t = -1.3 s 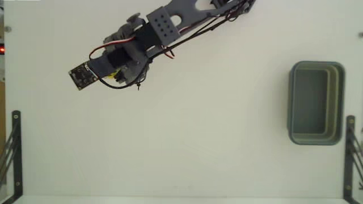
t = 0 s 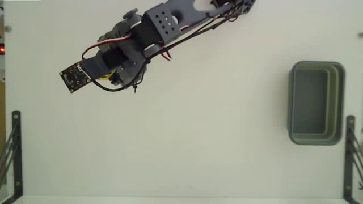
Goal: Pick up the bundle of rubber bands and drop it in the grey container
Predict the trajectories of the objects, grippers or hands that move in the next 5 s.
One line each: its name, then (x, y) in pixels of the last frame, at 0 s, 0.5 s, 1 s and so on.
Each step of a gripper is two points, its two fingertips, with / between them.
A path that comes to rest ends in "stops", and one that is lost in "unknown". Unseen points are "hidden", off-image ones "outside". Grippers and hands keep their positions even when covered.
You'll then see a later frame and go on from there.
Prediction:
bundle of colourful rubber bands: (108, 73) hidden hidden (198, 139) (260, 143) (304, 133) (332, 121) (331, 121) (324, 115) (302, 99) (302, 99)
gripper: (102, 74)/(119, 66) (111, 86)/(126, 77) (146, 120)/(157, 107) (204, 146)/(209, 129) (270, 149)/(267, 131) (319, 132)/(310, 116) (341, 120)/(328, 105) (341, 120)/(328, 105) (342, 118)/(310, 81) (343, 118)/(306, 75) (343, 118)/(306, 75)

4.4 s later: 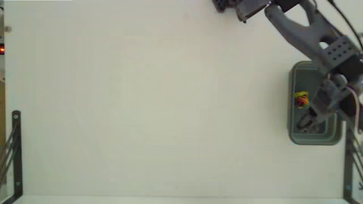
gripper: (343, 118)/(306, 75) (343, 118)/(306, 75) (343, 118)/(306, 75) (343, 118)/(306, 75) (335, 117)/(300, 72) (314, 116)/(286, 69) (289, 111)/(269, 61) (265, 101)/(255, 52) (250, 92)/(246, 44) (247, 89)/(244, 42) (246, 89)/(244, 42)

